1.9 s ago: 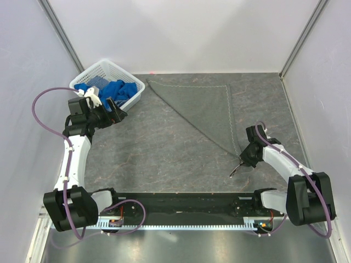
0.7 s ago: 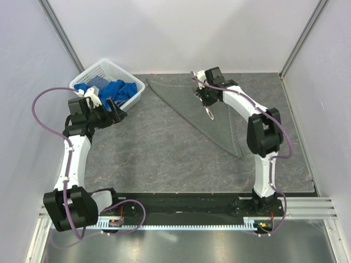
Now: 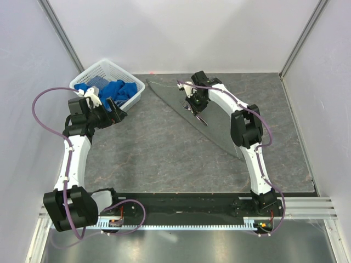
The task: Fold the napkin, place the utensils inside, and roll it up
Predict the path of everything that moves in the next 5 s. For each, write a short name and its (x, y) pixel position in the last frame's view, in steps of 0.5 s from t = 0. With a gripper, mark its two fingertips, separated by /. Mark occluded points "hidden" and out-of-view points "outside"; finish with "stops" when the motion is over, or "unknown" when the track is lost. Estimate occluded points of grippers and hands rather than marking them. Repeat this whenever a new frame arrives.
robot's right gripper: (195, 115)/(195, 115) (193, 116)/(193, 116) (191, 116)/(195, 113) (203, 129)/(210, 127) (222, 151)/(229, 151) (229, 153)/(237, 154) (230, 157)/(238, 158) (230, 157)/(238, 159) (237, 150)/(247, 153) (240, 158)/(247, 162) (239, 161)/(245, 165)

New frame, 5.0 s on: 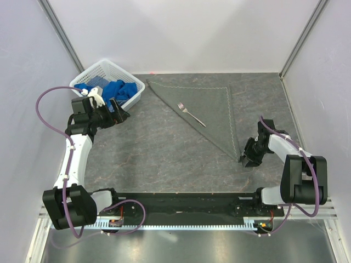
silver fork: (192, 115) (192, 115) (192, 115) (193, 115) (199, 118) (199, 118) (199, 118) (199, 118) hidden hidden hidden
robot's right gripper: (239, 161)/(245, 165) (241, 162)/(243, 164) (240, 161)/(240, 161) (253, 151)/(253, 151) (259, 147)/(259, 147) (234, 129)/(234, 129) (205, 118)/(205, 118) (190, 115)/(190, 115) (185, 114)/(185, 114) (179, 105)/(188, 106) (187, 110)/(190, 111)

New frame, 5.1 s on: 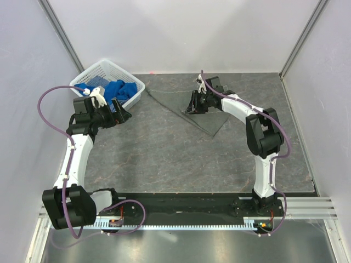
grey cloth napkin: (203, 106) (203, 106) (203, 106) (203, 106) (203, 106) (209, 111) (218, 118) (219, 118) (219, 118) (219, 118) (216, 120)
robot's left gripper: (117, 120)/(130, 115) (117, 120)/(130, 115) (117, 120)/(130, 115) (117, 120)/(131, 115) (117, 120)/(131, 115) (119, 120)/(133, 116) (145, 135)/(157, 131) (154, 134)/(160, 127) (162, 122)/(166, 115) (161, 118)/(164, 114) (163, 117)/(163, 117)
robot's right gripper: (187, 112)/(190, 113) (186, 117)/(189, 118) (193, 115)/(200, 117) (215, 134)/(222, 138) (214, 131)/(217, 133) (223, 133)/(223, 133) (247, 141)/(247, 141) (246, 132)/(254, 138) (245, 130)/(253, 136) (245, 129)/(252, 135) (243, 129)/(250, 134)

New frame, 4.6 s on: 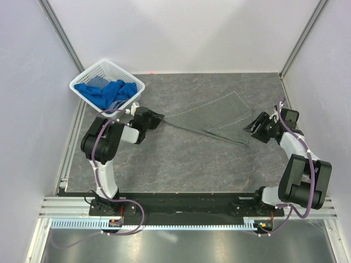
grey cloth napkin: (219, 118) (214, 121) (209, 124) (207, 124) (209, 123) (214, 121) (217, 122) stops
robot's left gripper: (162, 118)/(164, 116) (161, 120)/(161, 120) (152, 133)/(152, 133) (151, 133)/(151, 133) (155, 124)/(155, 124) (197, 106)/(197, 106) (229, 123)/(229, 123) (233, 131)/(233, 131) (234, 136)/(235, 137) (233, 135)/(241, 141) (212, 125)/(222, 130)
robot's right gripper: (244, 129)/(252, 135) (232, 130)/(240, 134) (205, 130)/(208, 131) (197, 136)/(199, 136) (194, 135)/(200, 136) (214, 110)/(224, 112) (220, 114)/(231, 117) (222, 116)/(233, 119) (220, 117)/(231, 120) (224, 109)/(235, 113) (236, 106)/(247, 112)

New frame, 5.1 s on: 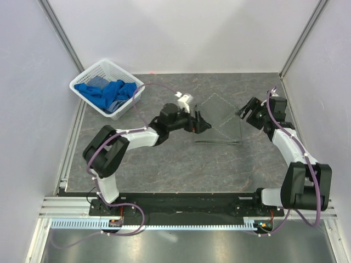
grey cloth napkin: (218, 122) (217, 122) (217, 121) (211, 120) (208, 120) (208, 120) (208, 120) (206, 121) (204, 122) (201, 123) (200, 124)
robot's left gripper: (200, 122)/(211, 126) (178, 131)/(189, 129) (178, 131)/(188, 129) (173, 130)/(183, 128) (173, 133)/(181, 130) (174, 128)/(179, 126) (178, 129)/(181, 128) (180, 131)/(180, 131) (177, 132)/(177, 132) (174, 133)/(174, 133) (173, 131)/(173, 131)
robot's right gripper: (236, 113)/(246, 120) (236, 135)/(242, 138) (238, 140)/(238, 140) (223, 142)/(223, 142) (218, 143)/(218, 143) (217, 144)/(217, 144) (219, 144)/(219, 144) (222, 140)/(229, 142) (185, 140)/(195, 134) (180, 143)/(188, 134) (181, 140)/(188, 133)

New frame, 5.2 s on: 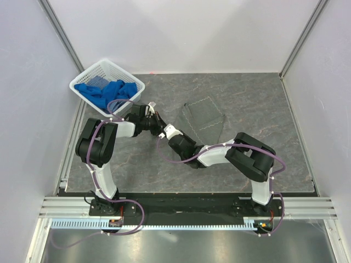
grey cloth napkin: (200, 124) (199, 124) (199, 128) (199, 131) (198, 132) (198, 132) (198, 132) (197, 131) (196, 131) stops
robot's left gripper: (173, 131)/(173, 131) (166, 134)/(173, 128) (157, 137)/(166, 132) (164, 135)/(173, 137) (173, 135)/(183, 141) (174, 136)/(180, 140) (176, 139)/(176, 139) (173, 137)/(173, 137) stops
robot's right gripper: (184, 139)/(187, 137) (183, 138)/(183, 138) (184, 142)/(184, 142) (183, 148)/(183, 148) (182, 148)/(182, 148) (183, 147)/(183, 147) (184, 146)/(184, 146) (188, 138)/(196, 133) (183, 147)/(192, 137) (182, 153)/(189, 142) (186, 151)/(191, 144)

